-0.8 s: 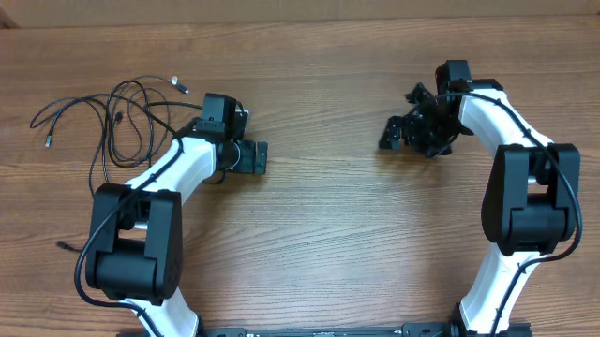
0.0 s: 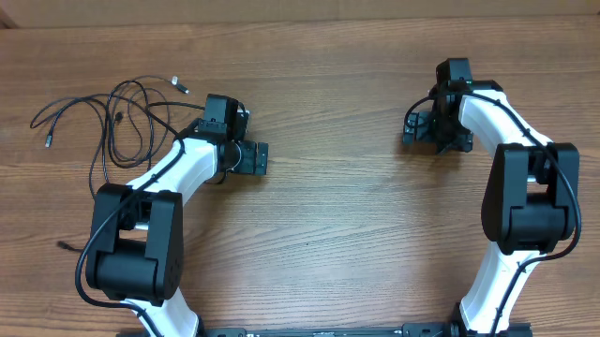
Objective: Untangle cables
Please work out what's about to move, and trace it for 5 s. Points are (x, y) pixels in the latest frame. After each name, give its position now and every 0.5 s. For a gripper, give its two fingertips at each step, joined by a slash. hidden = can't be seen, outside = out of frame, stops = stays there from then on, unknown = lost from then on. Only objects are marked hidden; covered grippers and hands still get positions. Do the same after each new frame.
robot's left gripper: (224, 161)/(263, 163) (224, 161)/(263, 163) (224, 161)/(263, 163) (225, 161)/(264, 163) (227, 147)/(269, 152) (207, 121)/(257, 129) (201, 158)/(251, 168) (205, 163)/(252, 176) (203, 192)/(248, 203) (191, 195)/(238, 204) (191, 195)/(238, 204)

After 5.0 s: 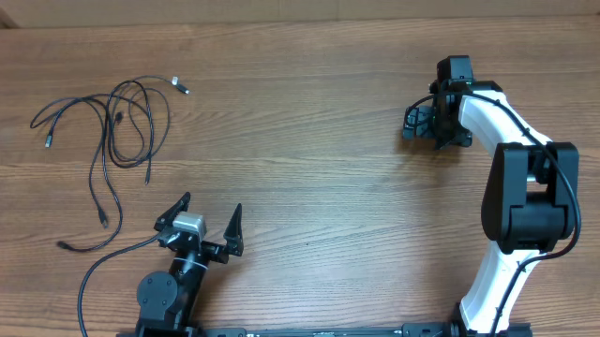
robot's right gripper: (407, 132)/(447, 138) (407, 132)/(447, 138) (407, 132)/(447, 138) (403, 95)/(448, 98) (471, 73)/(538, 74) (504, 134)/(579, 132) (465, 209)/(528, 210) (478, 268)/(541, 266) (499, 291)/(569, 285) (451, 208)/(526, 184) (413, 195)/(467, 175)

